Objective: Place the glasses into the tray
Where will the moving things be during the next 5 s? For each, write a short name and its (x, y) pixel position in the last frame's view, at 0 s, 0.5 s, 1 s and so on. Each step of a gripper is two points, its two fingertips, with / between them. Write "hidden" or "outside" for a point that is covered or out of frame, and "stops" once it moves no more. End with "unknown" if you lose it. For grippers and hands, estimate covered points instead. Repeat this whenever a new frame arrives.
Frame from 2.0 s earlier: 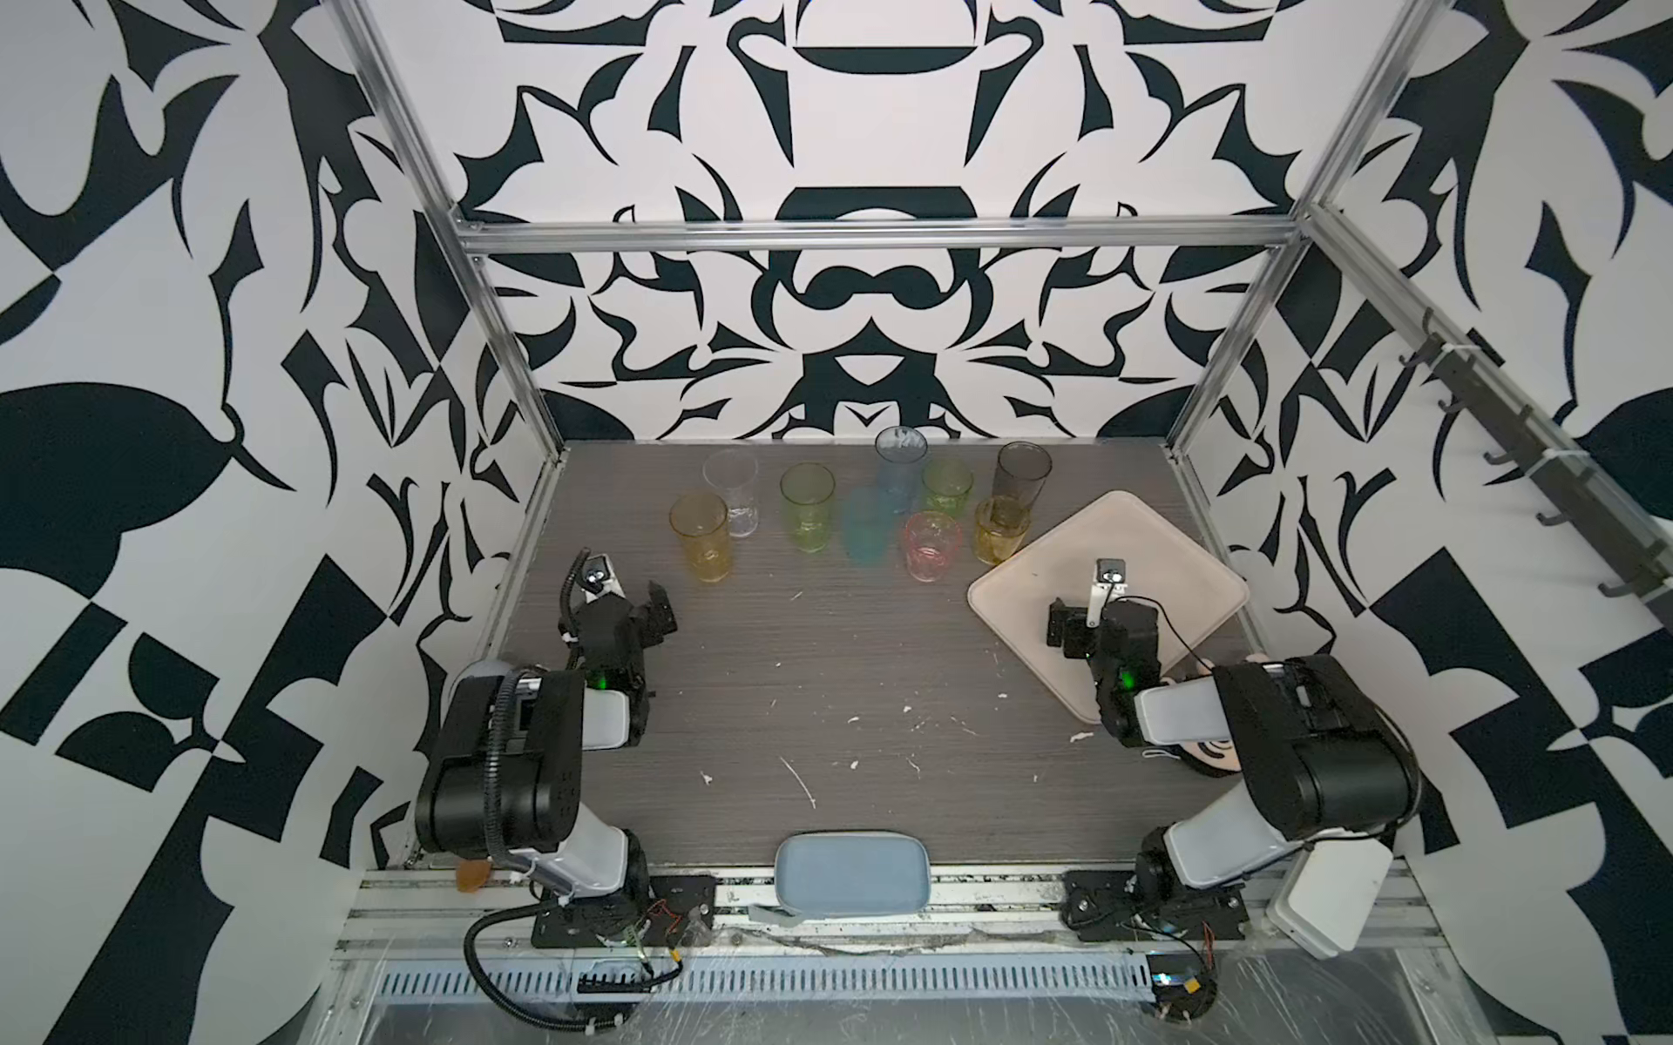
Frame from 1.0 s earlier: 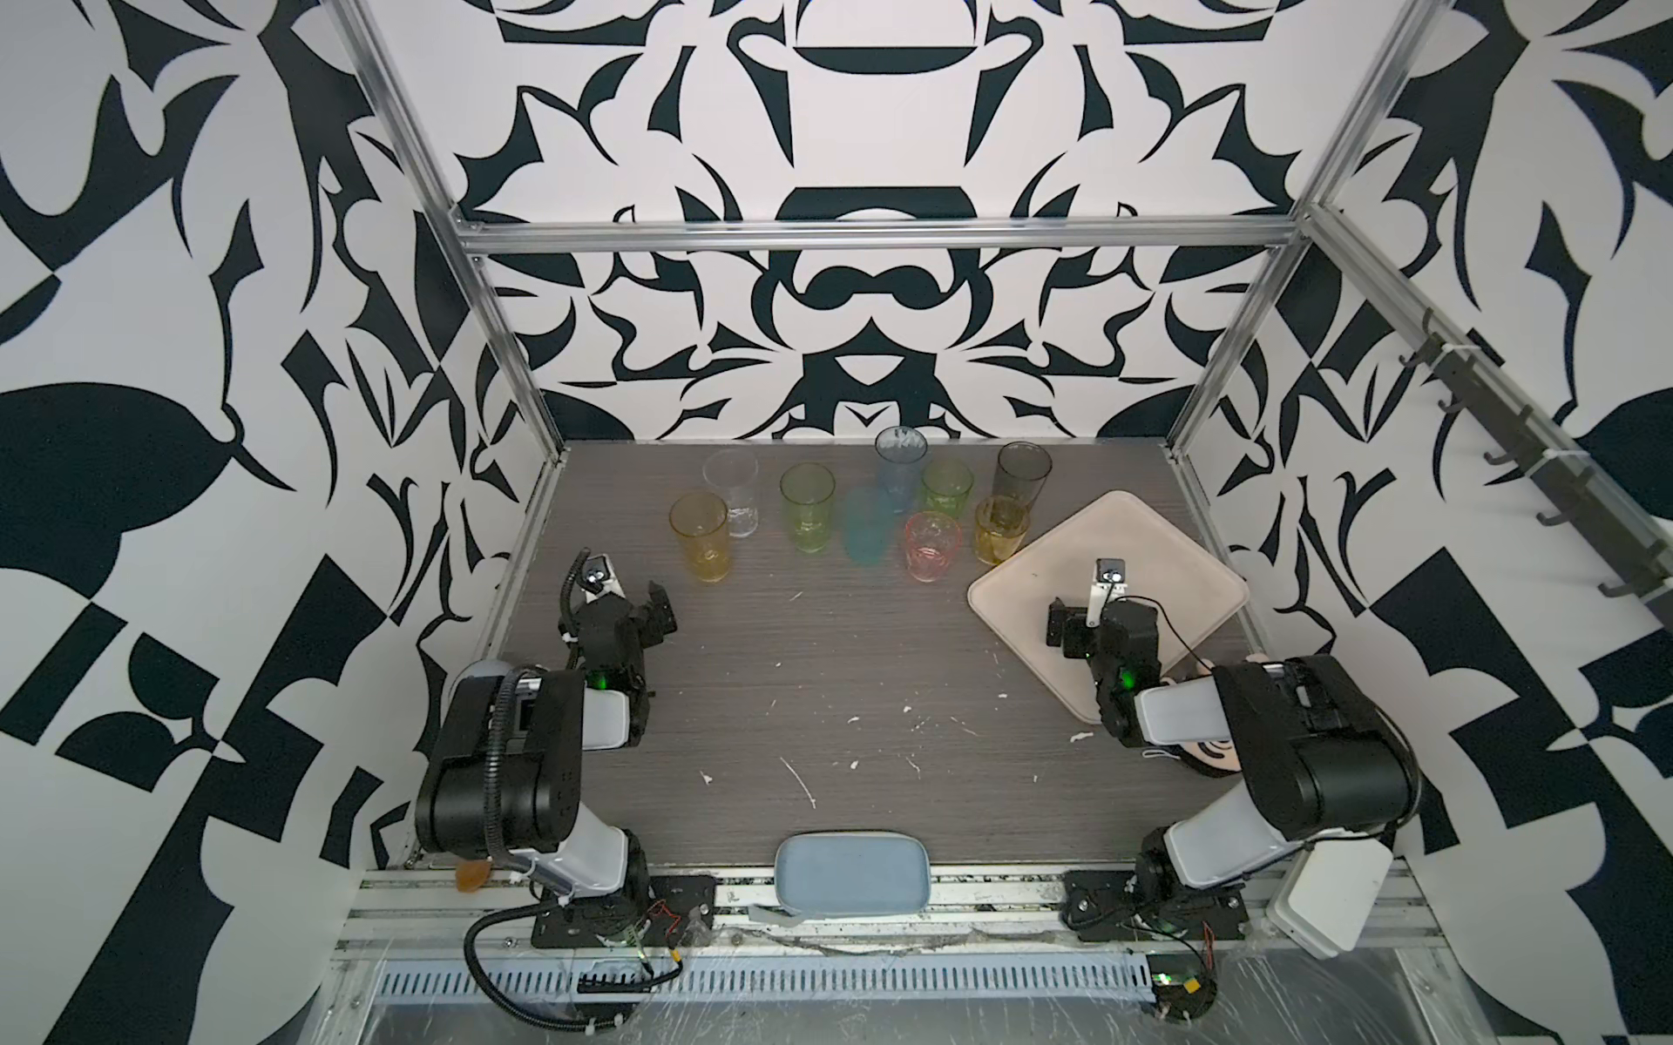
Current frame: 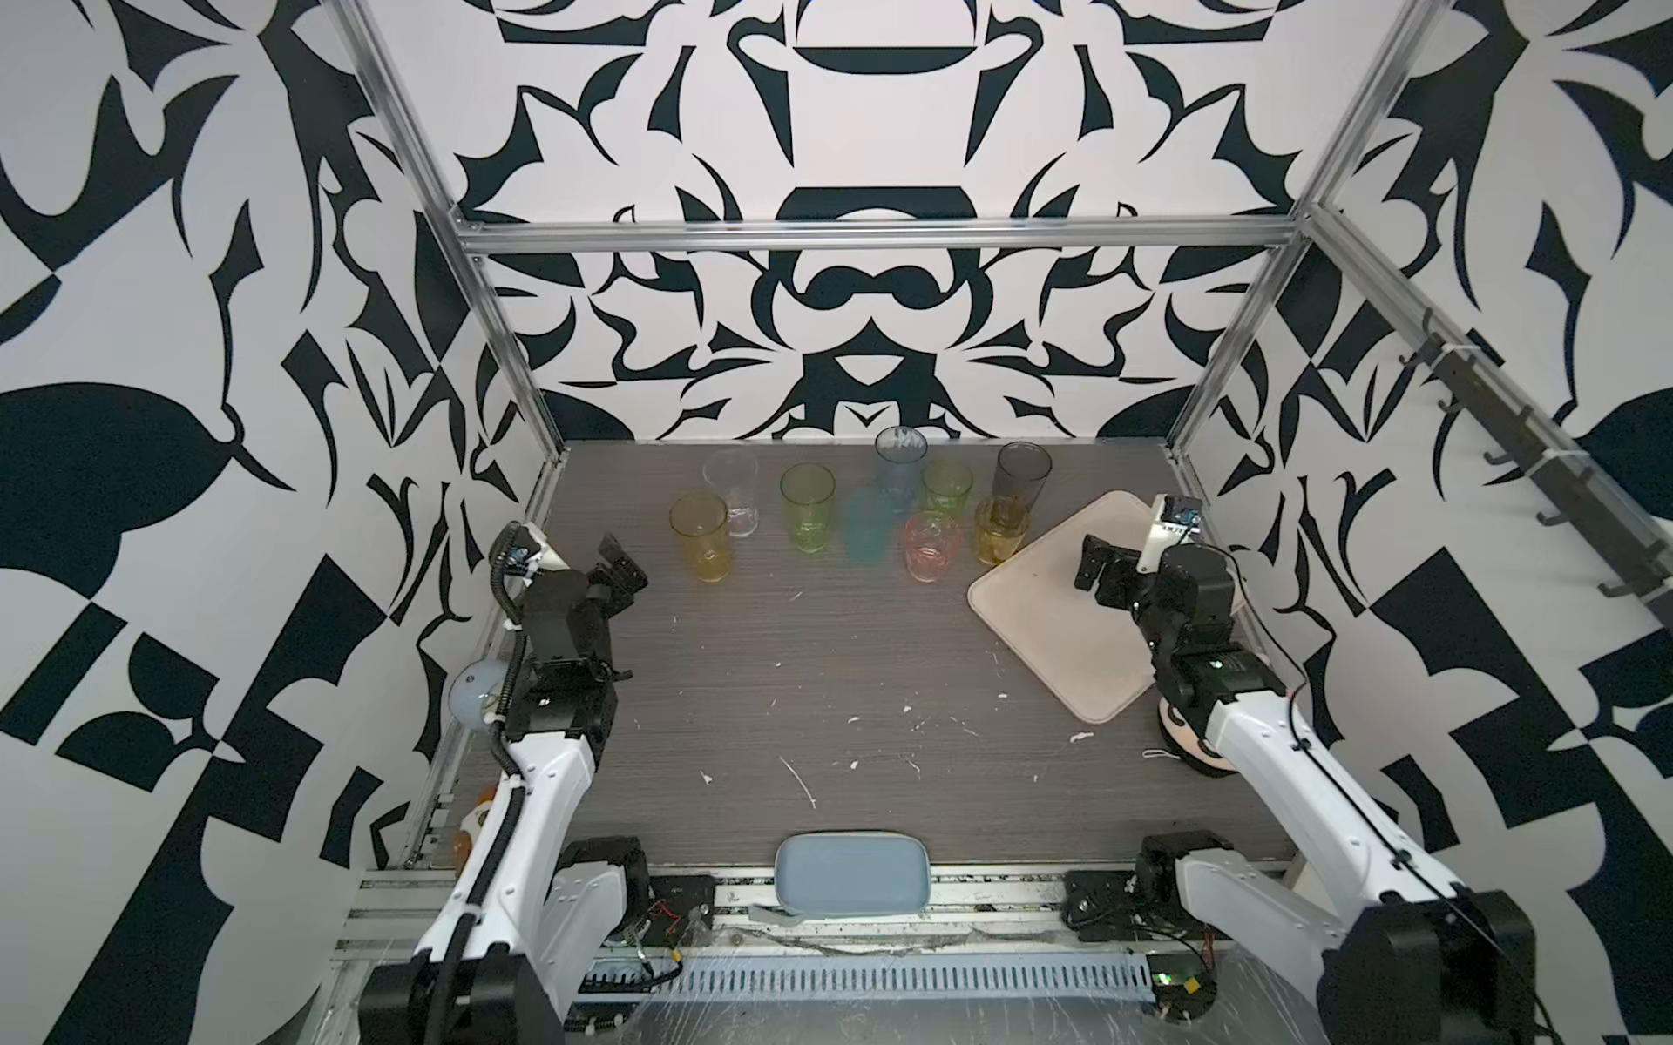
beige tray: (1108, 601) (1108, 601) (1108, 601) (1108, 601) (1108, 601) (1111, 616) (1102, 642) (1071, 650) (1022, 653) (965, 655) (944, 658)
plush doll in pink: (1226, 716) (1226, 716) (1226, 716) (1226, 716) (1226, 716) (1226, 720) (1229, 737) (1229, 749) stops
robot's left gripper: (546, 575)/(610, 536) (588, 584)/(644, 543) (625, 576)/(677, 542) (629, 575)/(682, 544) (631, 575)/(684, 544) (630, 573)/(683, 543) (629, 574)/(682, 544) (625, 579)/(679, 548) (624, 579)/(678, 549) (624, 582)/(679, 551) (625, 603)/(680, 569)
robot's right gripper: (1085, 540)/(1154, 554) (1008, 613)/(1065, 613) (1008, 655)/(1056, 655) (1008, 667)/(1041, 667) (1017, 664)/(1029, 664) (1009, 664)/(1015, 664) (989, 668)/(990, 668) (943, 665)/(943, 665) (897, 670)/(897, 669) (841, 676)/(842, 676) (804, 674)/(816, 673)

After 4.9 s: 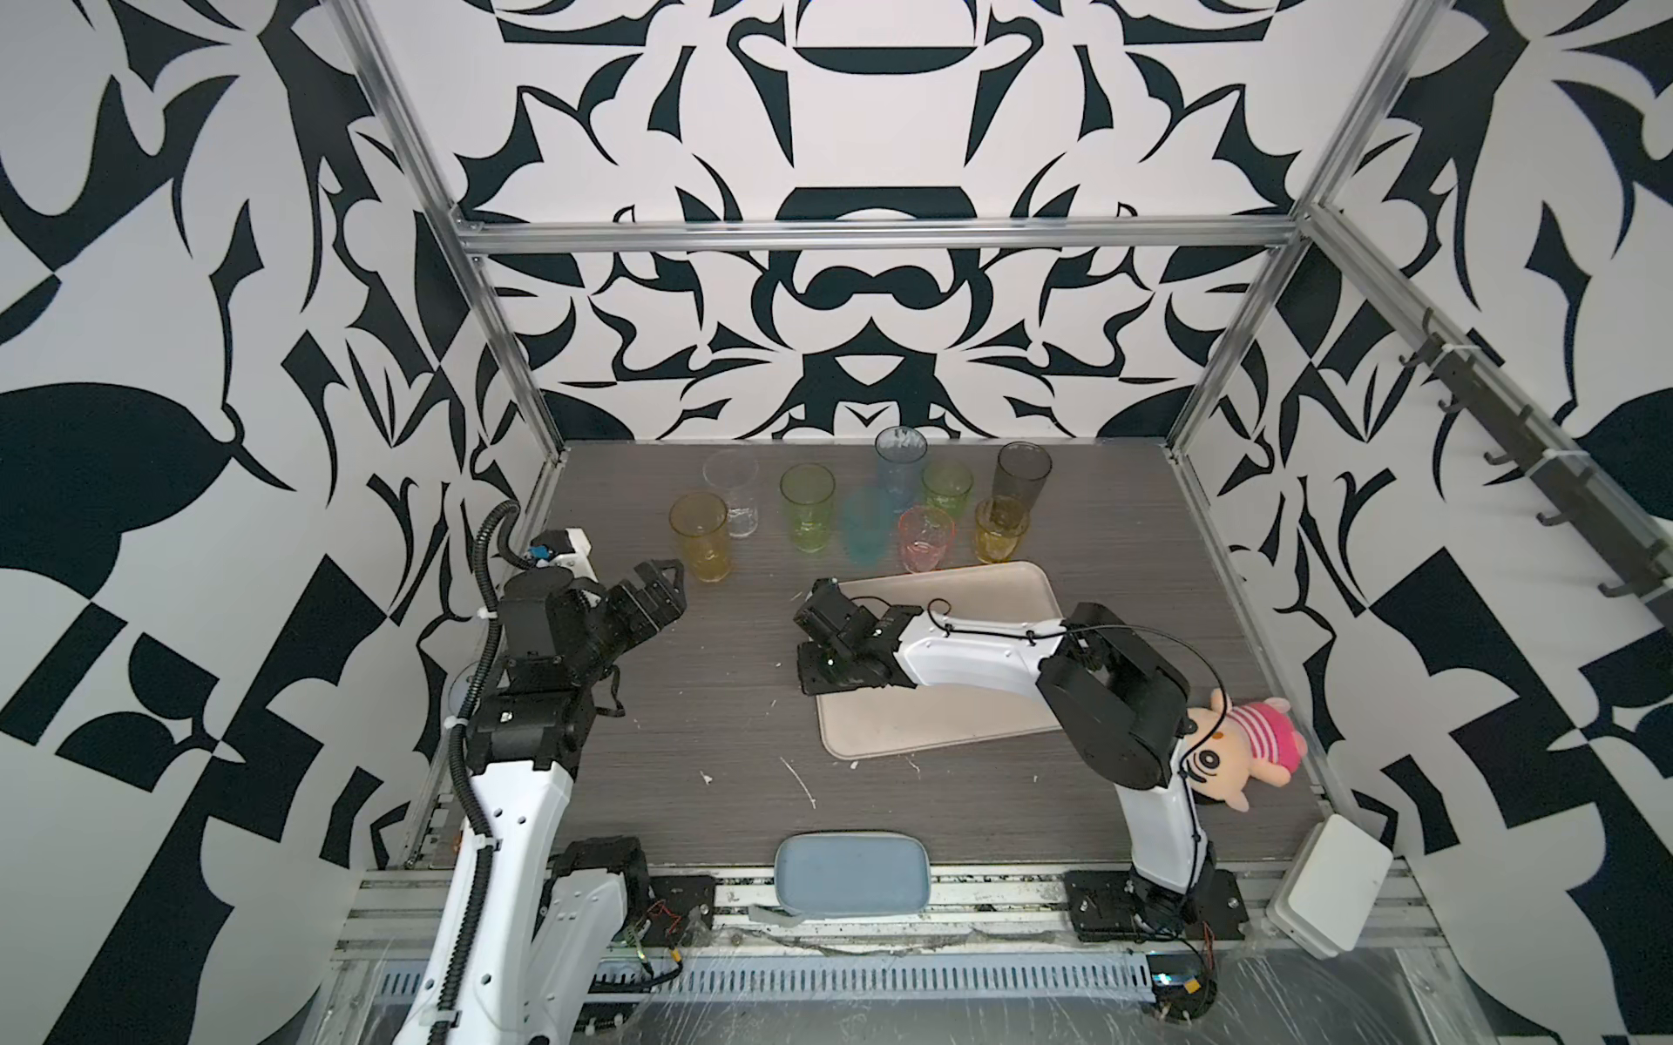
beige tray: (944, 658) (944, 658) (944, 658) (944, 658) (944, 658) (940, 658) (919, 663) (896, 679) stops
robot's left gripper: (624, 599)/(679, 566) (640, 621)/(691, 585) (732, 662)/(787, 640) (798, 670)/(831, 661) (811, 683)/(822, 680) (817, 682)/(820, 681) (777, 682)/(780, 682) (757, 689)/(760, 689) (746, 693)/(749, 693) (714, 656)/(756, 643) (632, 567)/(675, 535)
robot's right gripper: (806, 676)/(816, 675) (808, 624)/(832, 620) (936, 583)/(961, 581) (1005, 599)/(1033, 597) (995, 604)/(1023, 602) stops

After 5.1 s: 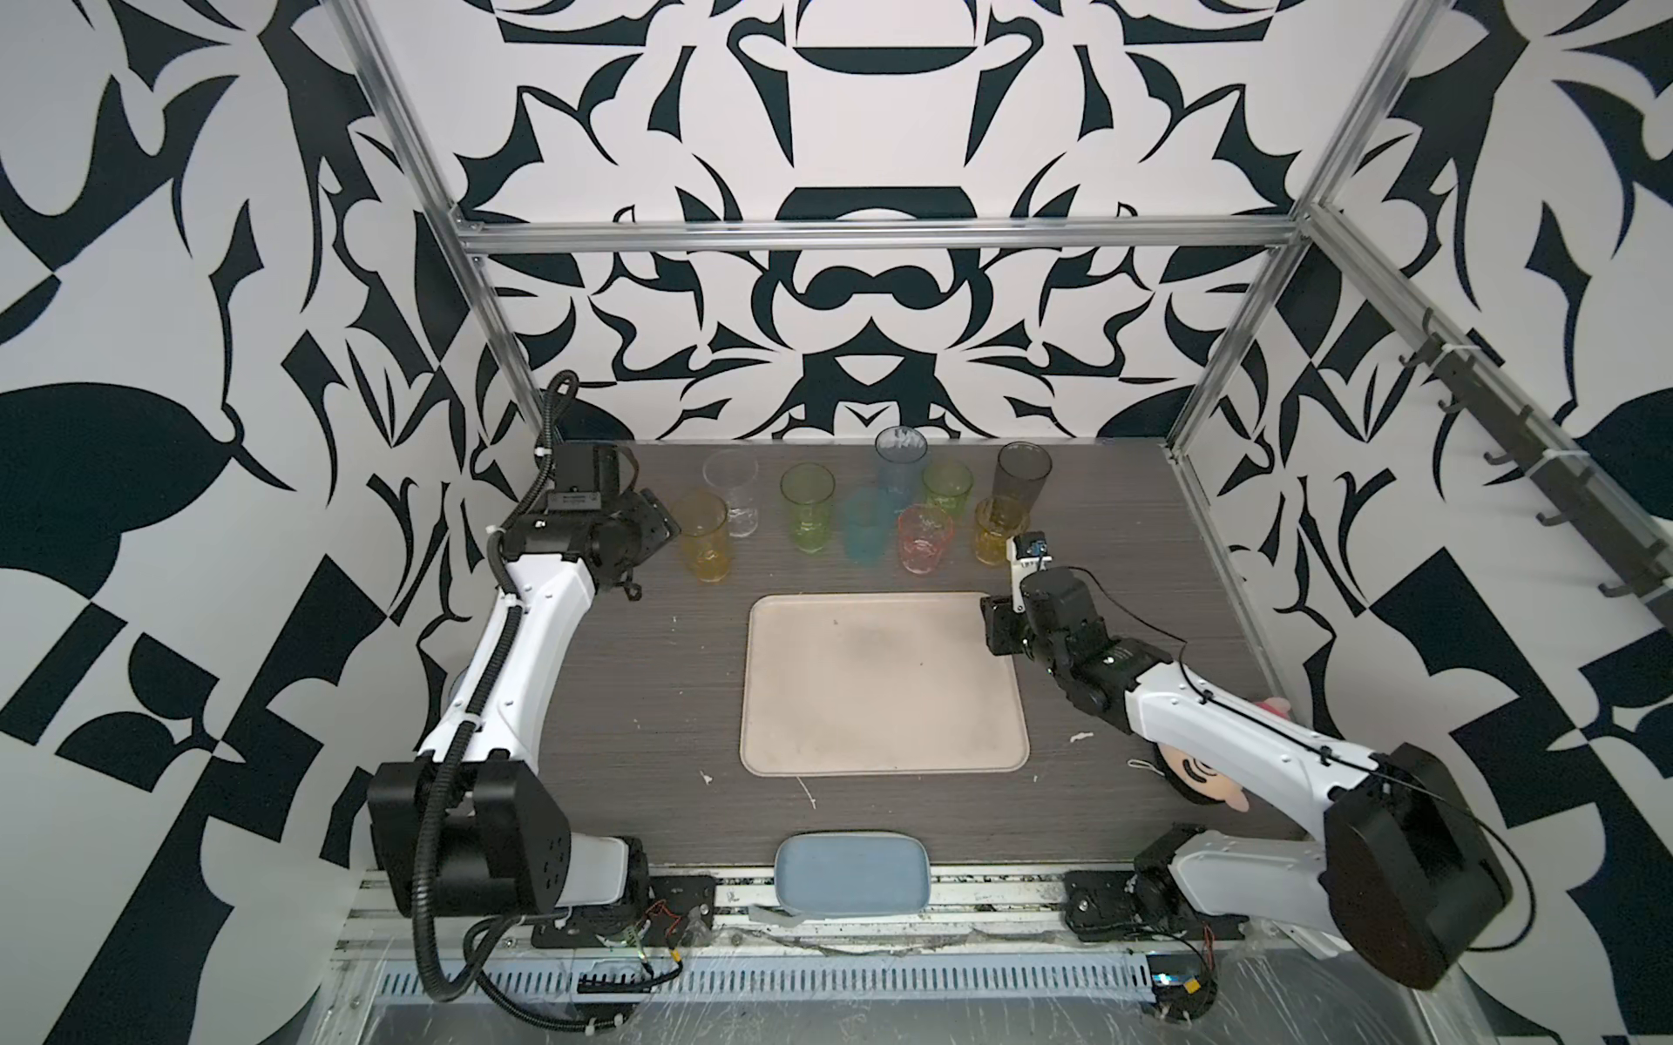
tall amber glass: (701, 536) (701, 536) (701, 537) (701, 539) (701, 541) (702, 542) (714, 550) (751, 572) (771, 588) stops
robot's left gripper: (625, 553)/(667, 520) (634, 534)/(672, 505) (647, 541)/(677, 521) (659, 543)/(677, 532) (665, 546)/(671, 543) (651, 549)/(654, 547) (676, 550)/(680, 549) (716, 567)/(720, 566) (738, 581)/(743, 581) stops

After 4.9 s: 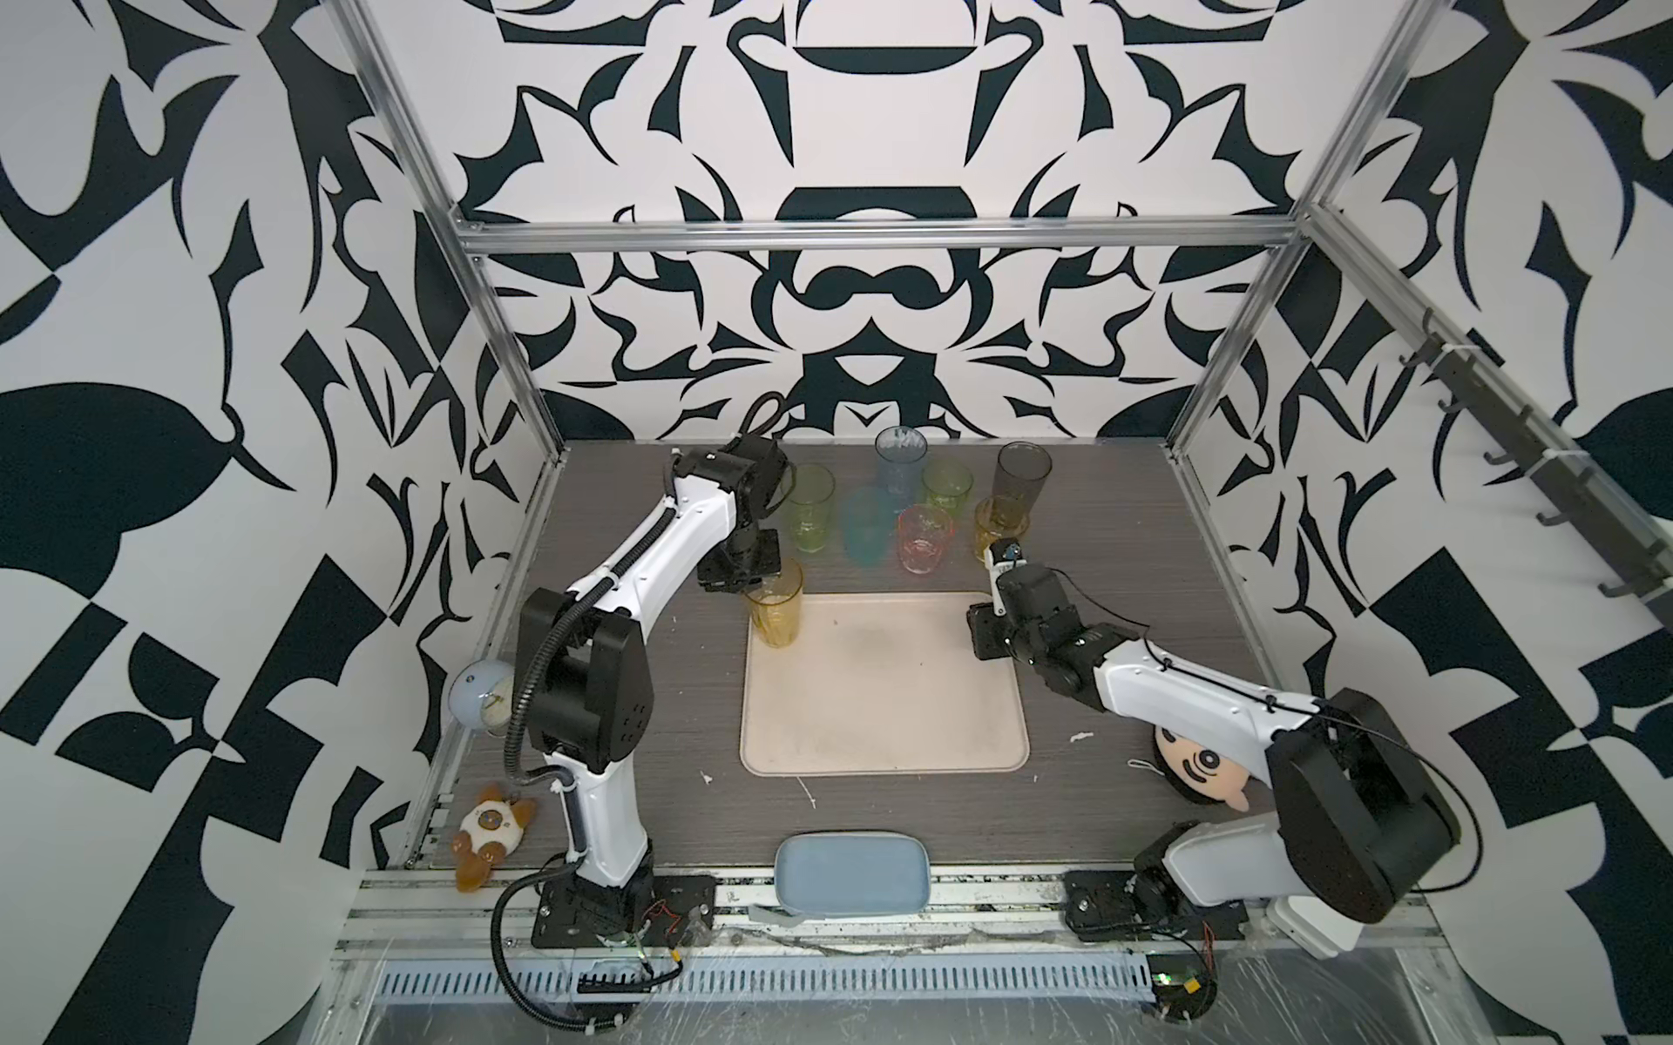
robot's left gripper: (744, 589)/(748, 589) (739, 588)/(759, 586) (726, 555)/(761, 550) (683, 503)/(731, 496) (648, 465)/(695, 450) (669, 474)/(707, 453) (689, 486)/(721, 466) (694, 491)/(719, 475) (697, 494)/(714, 483) stops

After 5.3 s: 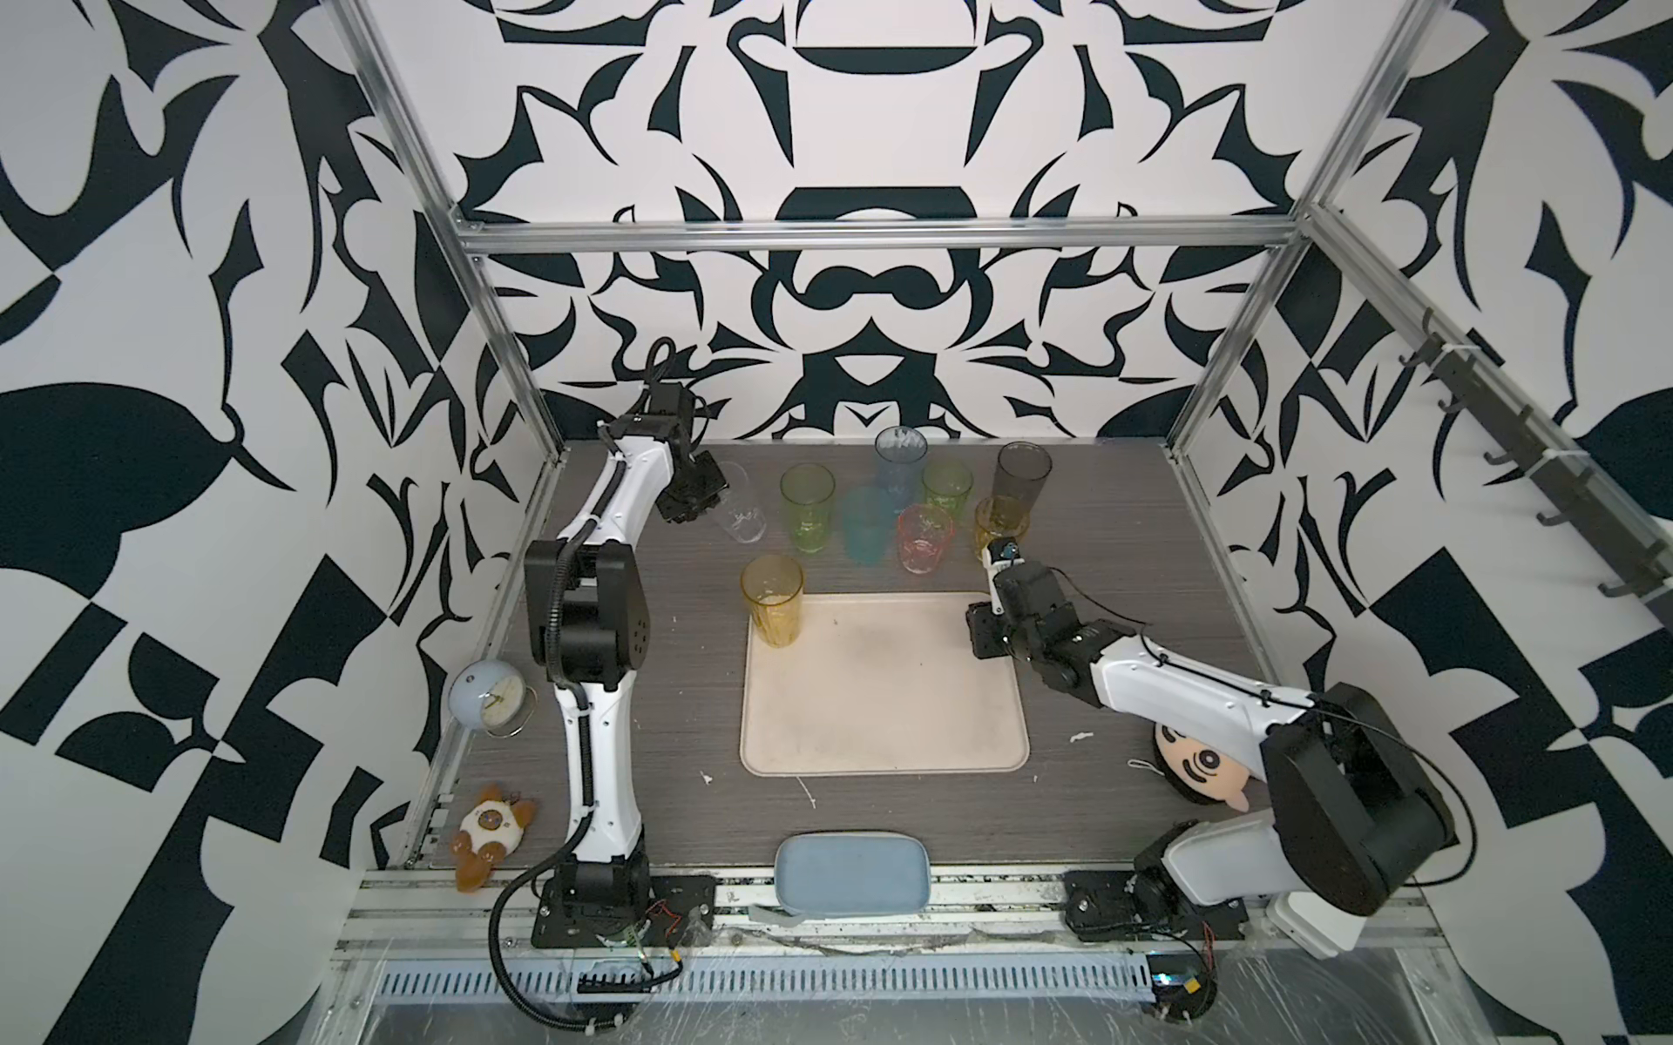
clear glass: (735, 504) (725, 501) (700, 518) (684, 559) (677, 606) (727, 633) (756, 648) (766, 649) stops
robot's left gripper: (703, 506)/(710, 502) (694, 508)/(698, 506) (665, 514)/(670, 512) (629, 567)/(635, 565) (639, 612)/(646, 610) (696, 629)/(702, 629) (724, 653)/(730, 652) (736, 650)/(742, 650) stops

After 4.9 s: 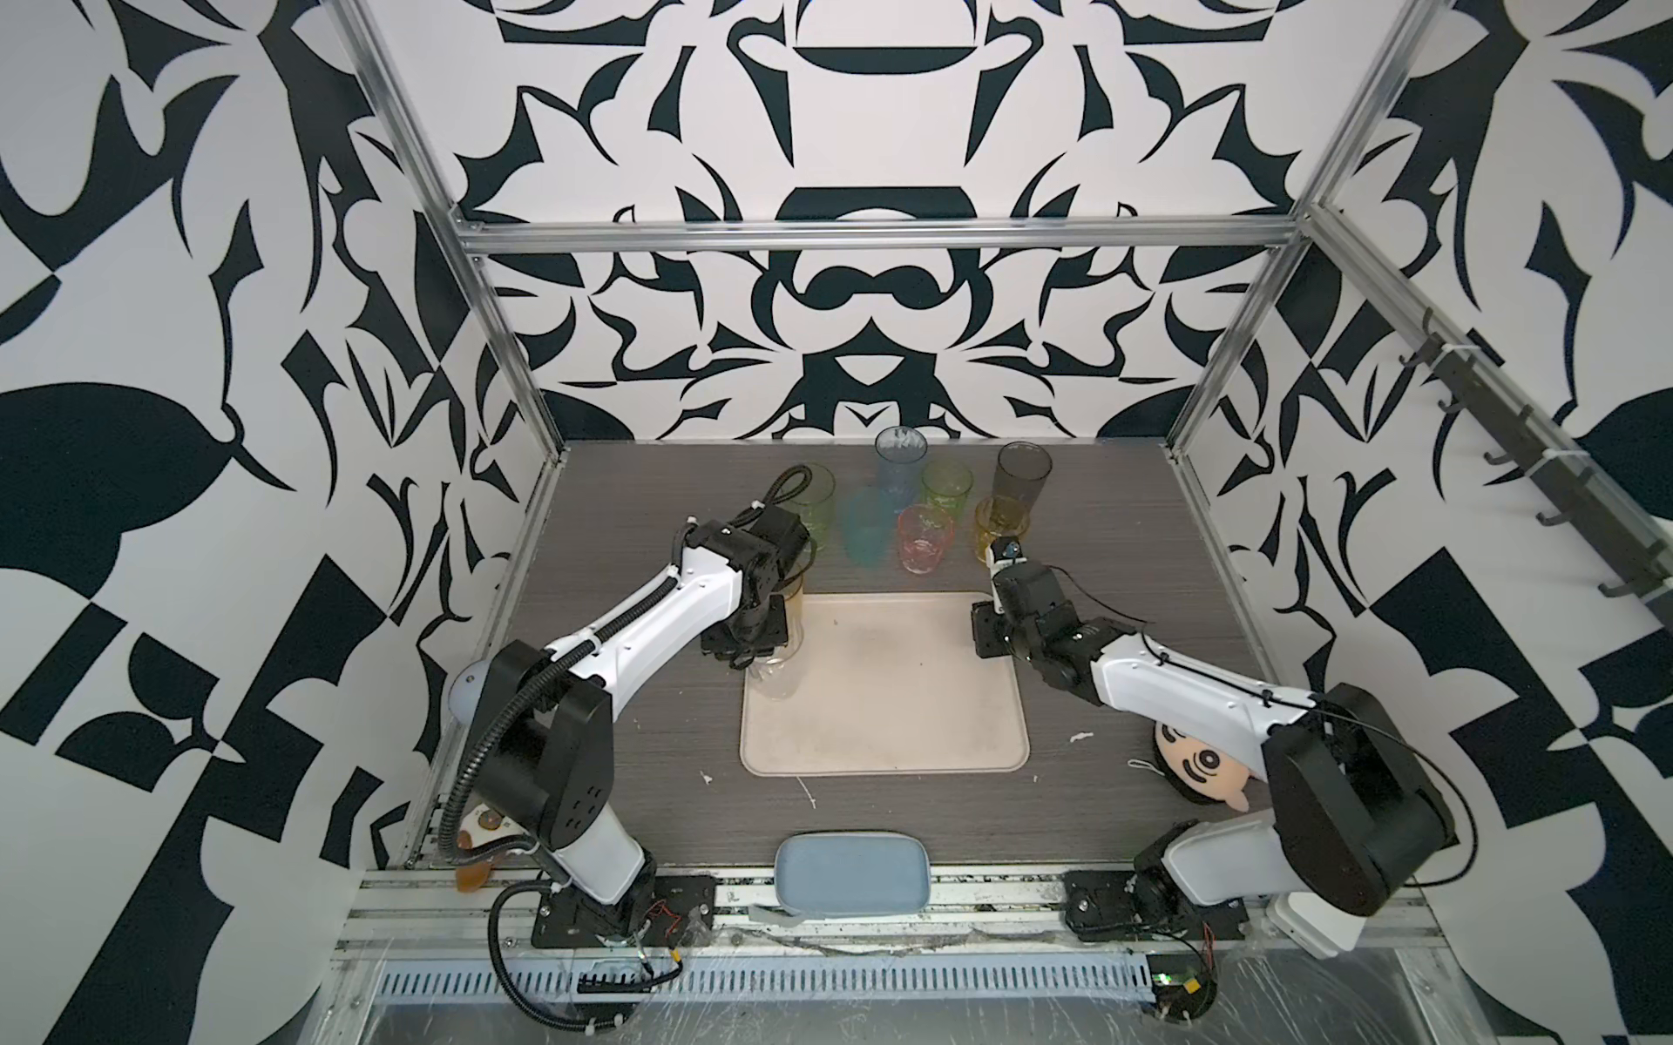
robot's left gripper: (735, 651)/(753, 649) (728, 635)/(755, 632) (724, 610)/(755, 606) (717, 544)/(755, 536) (736, 491)/(771, 481) (750, 474)/(784, 464) (756, 482)/(788, 472) (768, 493)/(794, 484) (775, 493)/(786, 489) (777, 496)/(783, 494) (766, 501)/(770, 500)

